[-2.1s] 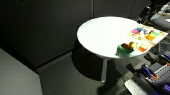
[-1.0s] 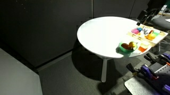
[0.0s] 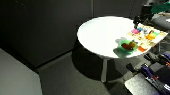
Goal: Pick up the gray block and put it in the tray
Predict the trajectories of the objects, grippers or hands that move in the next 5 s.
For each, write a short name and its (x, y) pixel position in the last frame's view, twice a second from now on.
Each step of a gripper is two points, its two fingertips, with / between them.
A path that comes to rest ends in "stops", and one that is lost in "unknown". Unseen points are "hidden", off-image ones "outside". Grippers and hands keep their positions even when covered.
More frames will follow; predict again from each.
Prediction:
gripper: (145, 26)/(136, 28) (143, 27)/(135, 29) (143, 27)/(135, 30) (142, 28)/(134, 30) (139, 30)/(132, 32) (137, 32)/(130, 35) (137, 35)/(130, 38) (137, 38)/(130, 40) (136, 39)/(130, 42) (136, 41)/(131, 43) (135, 42)/(132, 43)

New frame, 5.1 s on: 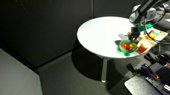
gray block: (135, 42) (136, 40) (139, 37) (143, 35) (146, 36) (149, 37) (150, 37) stops
yellow-orange toy fruit: (152, 36) (152, 36) (152, 36) (152, 36) (153, 36) (154, 36) (155, 36) stops
gripper: (135, 42)/(132, 43) (136, 39)/(132, 40) (138, 35)/(134, 36) (145, 33)/(140, 34) (151, 32)/(145, 33) (153, 30)/(145, 32) (150, 30)/(142, 31) (145, 30)/(137, 32) (140, 32)/(133, 34) (138, 36)/(131, 39) (140, 38)/(132, 42)

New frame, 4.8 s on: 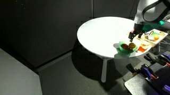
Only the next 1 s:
gripper: (139, 38)/(131, 41) (141, 38)/(133, 42) (144, 34)/(136, 38)

